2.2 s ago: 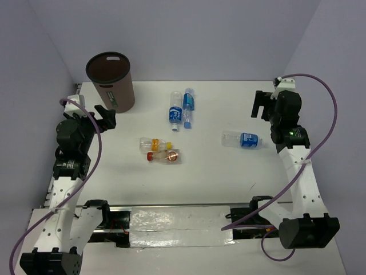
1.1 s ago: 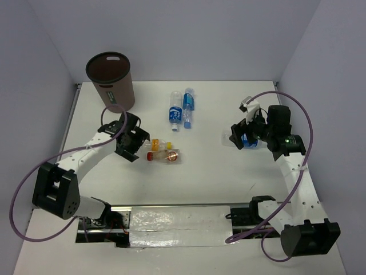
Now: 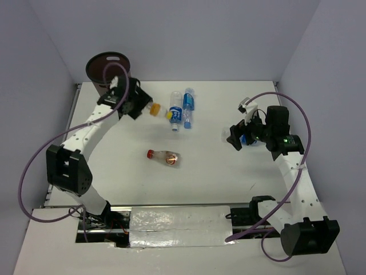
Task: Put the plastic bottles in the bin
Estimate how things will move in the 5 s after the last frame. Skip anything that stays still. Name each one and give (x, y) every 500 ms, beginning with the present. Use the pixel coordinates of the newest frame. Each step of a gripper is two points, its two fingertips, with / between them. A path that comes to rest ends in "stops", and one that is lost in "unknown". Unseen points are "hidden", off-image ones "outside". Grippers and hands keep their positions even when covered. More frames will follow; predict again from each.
small clear bottle with yellow cap and orange label: (156, 109) (114, 68) (105, 68) hidden hidden hidden hidden hidden hidden hidden hidden
wide clear bottle with blue label: (242, 140) (242, 140) (242, 140) (242, 140) (242, 140) (242, 138) (242, 136) (235, 126) (215, 100) (204, 103) (192, 102)
robot's left gripper: (141, 112)/(150, 101) (90, 66)/(94, 51) (93, 71)/(98, 56) (90, 69)/(99, 54) (131, 78)/(145, 72) (142, 120)/(153, 115) (146, 127)/(156, 121) (167, 126)/(175, 125) (193, 116)/(203, 119) (202, 108)/(212, 111) (204, 110)/(211, 112)
robot's right gripper: (227, 139)/(242, 126) (225, 138)/(239, 125) (225, 137)/(239, 124) (224, 138)/(237, 126) (224, 138)/(237, 126) (233, 148)/(239, 132) (232, 146)/(235, 131) (226, 134)/(230, 124) (203, 93)/(209, 90) (195, 90)/(199, 94) (191, 91)/(194, 93)

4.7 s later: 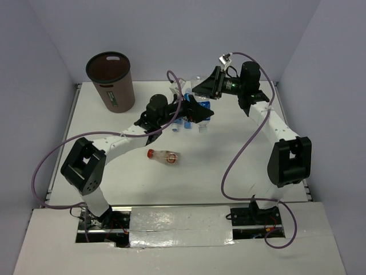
wide clear bottle with blue label: (201, 103) (181, 98) (117, 62) (99, 50) (109, 70) (114, 75) stops
clear bottle with red cap: (165, 157) (165, 157) (165, 157) (165, 157) (165, 157) (165, 157) (165, 157) (164, 155) (156, 150) (154, 146) (145, 119)
robot's left gripper: (203, 109)/(213, 112) (189, 107)/(197, 108) (122, 70)/(131, 64) (101, 55)/(111, 49) (97, 55)/(113, 48) (96, 62)/(113, 56) (91, 110)/(107, 100) (119, 153)/(126, 139) (140, 151)/(146, 138) (148, 144)/(151, 137) (142, 114)/(148, 109)
robot's right gripper: (192, 90)/(195, 93) (193, 90)/(199, 88) (204, 102)/(211, 91) (204, 112)/(211, 103) (191, 129)/(198, 115) (173, 150)/(180, 135) (171, 167)/(174, 150) (170, 164)/(172, 152) (163, 159)/(166, 147) (158, 156)/(163, 145) (162, 144)/(169, 127)

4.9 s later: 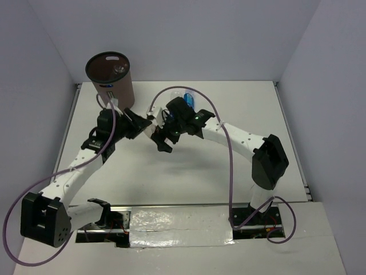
clear bottle with red cap: (151, 130) (129, 89) (111, 62) (107, 68) (109, 75) stops
slim bottle with blue cap and blue label: (188, 107) (188, 107) (188, 107) (188, 107) (188, 107) (189, 107) (195, 111) (199, 116) (187, 117) (183, 122) (171, 116)
robot's left gripper: (145, 126)/(150, 121) (117, 71)/(125, 67) (93, 52)/(101, 46) (91, 67)/(104, 55) (100, 79)/(113, 69) (124, 113)/(134, 106) (152, 128)/(162, 121) (163, 129)/(173, 122) (180, 120)/(188, 116) (183, 117)/(188, 114) (175, 112)/(178, 110)
robot's right gripper: (159, 149)/(166, 133) (174, 139)/(181, 121) (180, 139)/(187, 122) (176, 121)/(190, 113) (180, 112)/(196, 112) (186, 113)/(200, 114) (192, 112)/(195, 113) (202, 123)/(205, 123) (191, 128)/(192, 126) (187, 132)/(187, 130) (186, 135)/(189, 126)

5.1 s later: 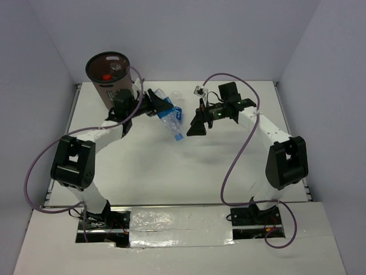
slim bottle with blue cap and blue label: (168, 113) (117, 69) (96, 52) (106, 64) (110, 75) (107, 77) stops
clear bottle with white cap and blue label: (176, 111) (176, 111) (176, 111) (176, 111) (176, 111) (177, 111) (181, 117) (182, 121) (179, 123) (177, 125) (141, 89)
robot's left gripper: (169, 107)/(172, 104) (103, 52)/(108, 48) (81, 40)/(89, 35) (91, 56)/(107, 48) (86, 59)/(102, 51) (86, 96)/(102, 87) (127, 126)/(137, 116) (157, 128)/(166, 120) (171, 121)/(178, 114) (172, 120)/(177, 116) (136, 88)/(143, 83)
robot's right gripper: (187, 134)/(190, 124) (188, 130)/(193, 118) (188, 130)/(193, 118) (186, 126)/(192, 115) (169, 107)/(184, 104) (171, 114)/(187, 113) (173, 118)/(184, 118) (178, 129)/(185, 125) (176, 134)/(181, 130) (175, 137)/(180, 130) (185, 127)/(191, 117)

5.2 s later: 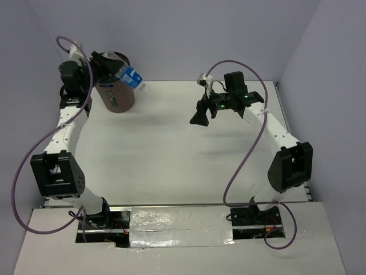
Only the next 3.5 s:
clear bottle with white cap and blue label: (122, 70) (103, 54) (104, 60) (114, 70) stops
robot's left gripper: (116, 67)/(123, 62) (87, 49)/(94, 41) (90, 59)/(98, 48) (84, 62)/(96, 49) (90, 80)/(103, 73) (105, 112)/(119, 111) (107, 129)/(120, 128) (107, 133)/(120, 132)
robot's right gripper: (190, 122)/(196, 109) (193, 127)/(197, 116) (194, 128)/(198, 116) (195, 126)/(200, 115) (208, 105)/(220, 94) (226, 100)/(243, 93) (235, 119)/(255, 114) (238, 127)/(258, 123)

